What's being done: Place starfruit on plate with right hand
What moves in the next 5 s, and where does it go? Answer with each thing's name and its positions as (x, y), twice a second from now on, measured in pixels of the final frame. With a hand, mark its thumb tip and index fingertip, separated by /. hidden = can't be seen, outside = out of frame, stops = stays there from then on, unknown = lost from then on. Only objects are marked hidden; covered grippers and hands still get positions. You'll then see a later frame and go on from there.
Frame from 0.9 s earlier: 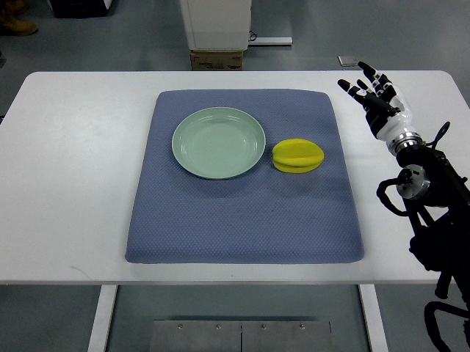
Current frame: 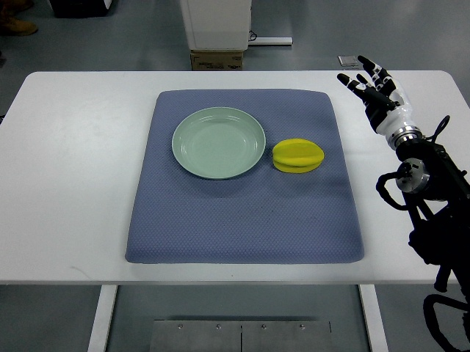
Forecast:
yellow starfruit: (297, 155) (297, 155) (297, 155) (297, 155) (297, 155) (297, 155) (297, 155) (297, 155) (297, 155) (295, 149) (276, 128)
right robot hand: (338, 76)/(358, 57) (336, 73)/(356, 55) (326, 74)/(345, 55) (316, 76)/(335, 54) (310, 108)/(322, 72) (288, 144)/(286, 104) (278, 166)/(268, 125) (284, 169)/(274, 130) (290, 171)/(281, 135) (287, 160)/(281, 130) (267, 137)/(262, 109)

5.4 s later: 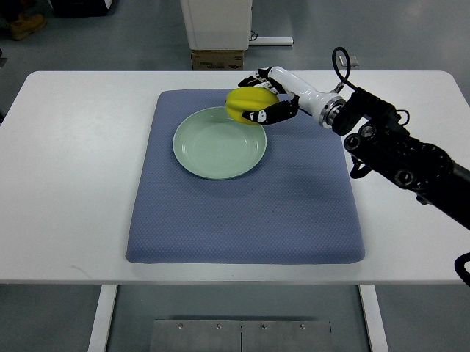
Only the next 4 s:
yellow starfruit: (252, 105) (240, 114) (227, 123) (224, 144) (230, 153) (229, 157) (226, 157) stops
right robot hand: (243, 114)/(239, 85) (231, 124)/(226, 95) (219, 133)/(212, 105) (217, 155)/(208, 128) (221, 164)/(209, 128) (221, 156)/(210, 116) (234, 128)/(231, 87) (275, 101)/(286, 67) (322, 89)/(344, 67)

